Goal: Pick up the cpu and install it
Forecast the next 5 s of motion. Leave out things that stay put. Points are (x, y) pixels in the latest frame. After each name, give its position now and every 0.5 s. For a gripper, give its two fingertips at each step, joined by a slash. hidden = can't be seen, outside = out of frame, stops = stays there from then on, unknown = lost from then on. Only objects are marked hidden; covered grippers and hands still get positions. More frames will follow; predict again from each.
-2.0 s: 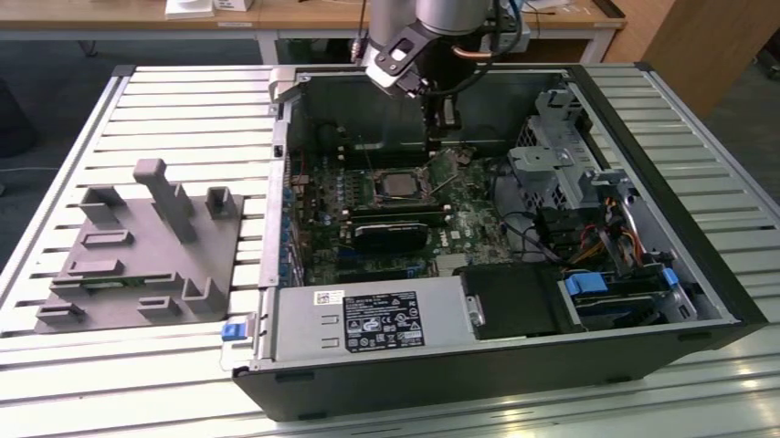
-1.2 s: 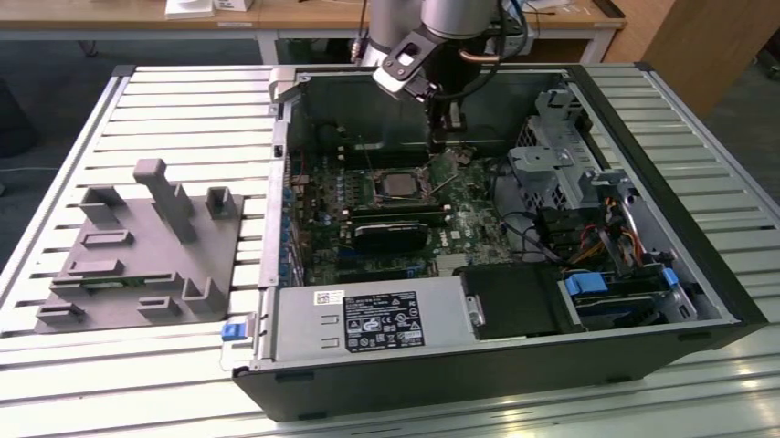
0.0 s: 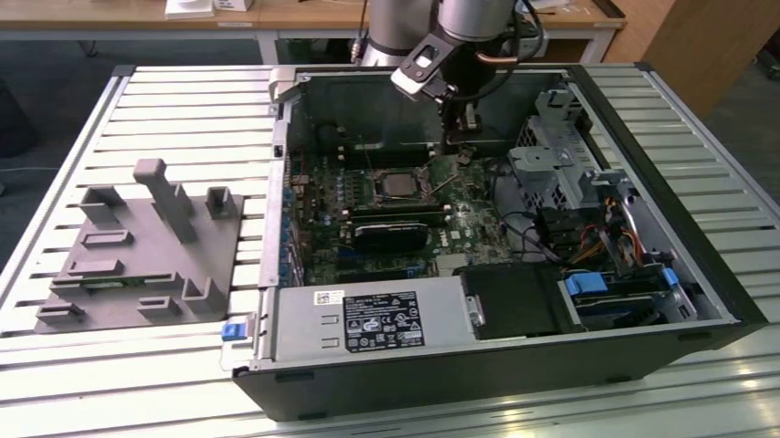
gripper: (448, 160)/(448, 160) (452, 160)/(451, 160) (455, 160)/(455, 160) (458, 159)/(458, 159) (459, 159)/(459, 159) (462, 159)/(461, 159) (464, 160)/(464, 160) (465, 162)/(465, 162) (464, 165)/(464, 165) (459, 166)/(459, 165) (449, 166)/(449, 166)

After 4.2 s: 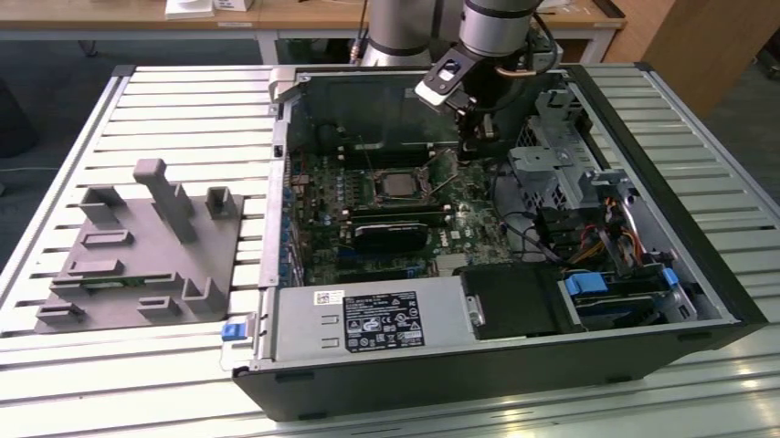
metal CPU socket retention bracket: (441, 172) (437, 170) (434, 169) (430, 168) (426, 167) (418, 172) (409, 178) (400, 184) stops
gripper: (463, 165)/(463, 165) (455, 166)/(455, 166) (446, 167)/(446, 167) (440, 169)/(440, 169) (436, 171)/(436, 171) (430, 172)/(430, 172) (427, 174)/(427, 174) (423, 176)/(423, 176) (420, 177)/(420, 176) (416, 177)/(416, 177) (410, 177)/(410, 177)

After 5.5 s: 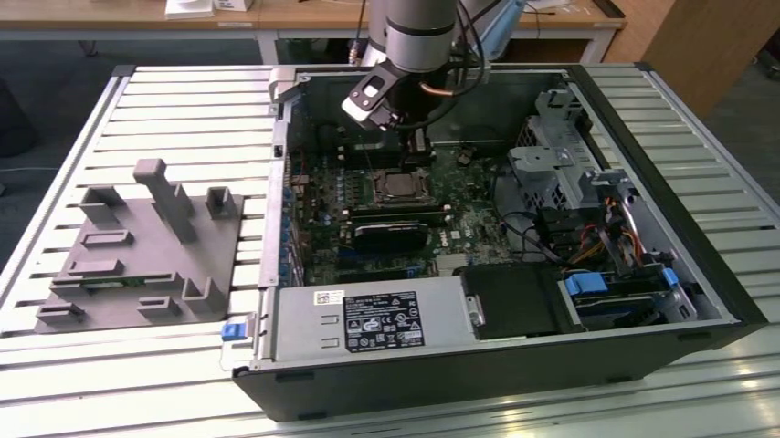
gripper: (407, 177)/(407, 177) (406, 178)/(406, 177) (406, 178)/(406, 177) (406, 176)/(406, 175) (406, 169)/(406, 169) (408, 158)/(408, 157) stops

